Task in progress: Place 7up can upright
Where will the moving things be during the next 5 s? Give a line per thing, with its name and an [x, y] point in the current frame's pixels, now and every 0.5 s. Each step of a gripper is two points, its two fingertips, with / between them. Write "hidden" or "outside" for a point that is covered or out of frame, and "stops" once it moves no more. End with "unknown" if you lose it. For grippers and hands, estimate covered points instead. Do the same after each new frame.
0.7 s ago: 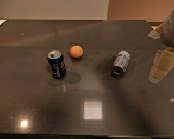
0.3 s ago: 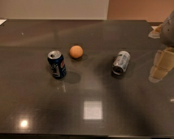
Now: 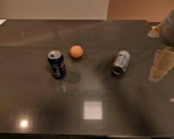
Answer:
robot gripper: [148, 35]/[152, 80] [139, 34]/[149, 77] [129, 35]/[147, 74] [122, 37]/[148, 72] [117, 40]/[147, 71] [113, 44]/[145, 71] [108, 48]/[143, 71] [106, 52]/[143, 72] [105, 55]/[143, 71] [106, 57]/[139, 71] [111, 63]/[128, 70]

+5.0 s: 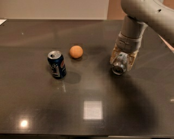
white and green 7up can: [121, 63] [119, 61] [118, 58] [116, 56] [113, 56] [113, 56] [114, 57] [113, 62] [112, 64] stops
robot gripper: [111, 63]/[128, 70] [110, 60]/[126, 68] [108, 57]/[123, 65] [106, 53]/[119, 63] [104, 49]/[114, 62] [105, 47]/[113, 62] [108, 46]/[114, 61] [112, 49]/[114, 65] [111, 51]/[113, 67] stops

